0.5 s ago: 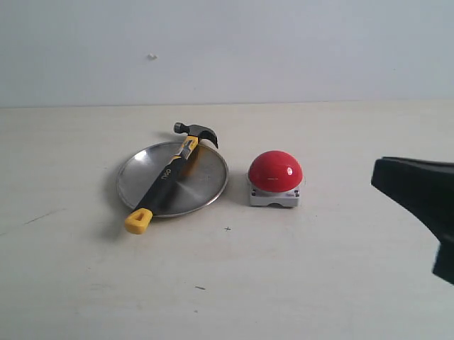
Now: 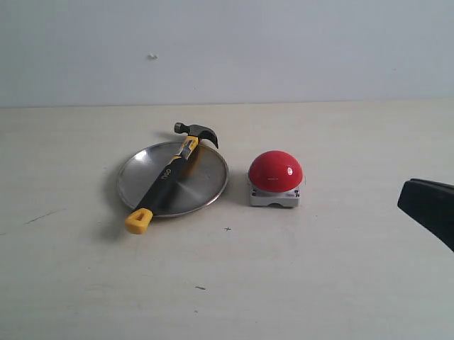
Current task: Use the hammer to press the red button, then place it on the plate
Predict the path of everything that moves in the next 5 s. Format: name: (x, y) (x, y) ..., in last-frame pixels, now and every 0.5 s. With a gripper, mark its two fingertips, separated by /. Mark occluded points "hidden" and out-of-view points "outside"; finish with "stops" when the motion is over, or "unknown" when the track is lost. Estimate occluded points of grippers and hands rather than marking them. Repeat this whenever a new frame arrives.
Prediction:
robot's right gripper: (399, 195)/(400, 195) outside outside outside outside stops

